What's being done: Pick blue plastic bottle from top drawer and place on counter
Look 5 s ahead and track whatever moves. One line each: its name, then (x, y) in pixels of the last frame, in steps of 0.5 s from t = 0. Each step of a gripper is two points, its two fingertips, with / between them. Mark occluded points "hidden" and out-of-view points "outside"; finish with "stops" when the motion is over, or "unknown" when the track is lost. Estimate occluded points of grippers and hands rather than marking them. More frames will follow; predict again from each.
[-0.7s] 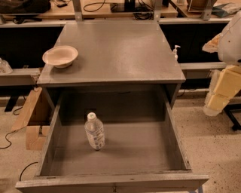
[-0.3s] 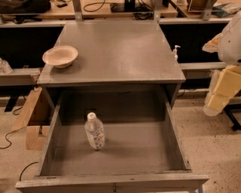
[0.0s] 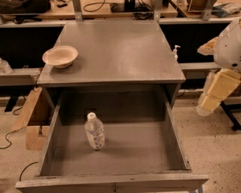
clear plastic water bottle: (95, 132) (95, 132) (95, 132) (95, 132) (95, 132) (95, 132) (95, 132) (95, 132) (92, 131) (93, 125) (102, 109)
white gripper with yellow fingers: (201, 113)/(199, 51) (171, 115)/(174, 62) (149, 119)/(157, 73) (145, 121)/(153, 74) (133, 127)/(141, 82) (119, 136)/(126, 92) (104, 146)/(111, 100) (95, 148)/(103, 108) (87, 142)/(93, 115) (84, 132)/(89, 114) (93, 117)/(98, 97)

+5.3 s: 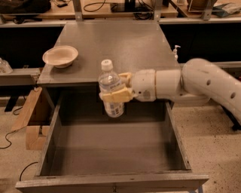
clear plastic water bottle: (111, 90) (123, 53) (132, 32) (138, 26) (140, 32) (142, 39) (143, 41) (144, 40) stops
white gripper with yellow fingers: (101, 96)/(106, 78) (112, 55)/(118, 43) (122, 33)/(127, 24) (128, 27)/(134, 19) (131, 34)/(136, 26) (133, 41)/(139, 32) (134, 43)/(140, 34) (134, 43)/(141, 33) (134, 45)/(143, 31) (134, 48)/(149, 27) (147, 43)/(170, 18)

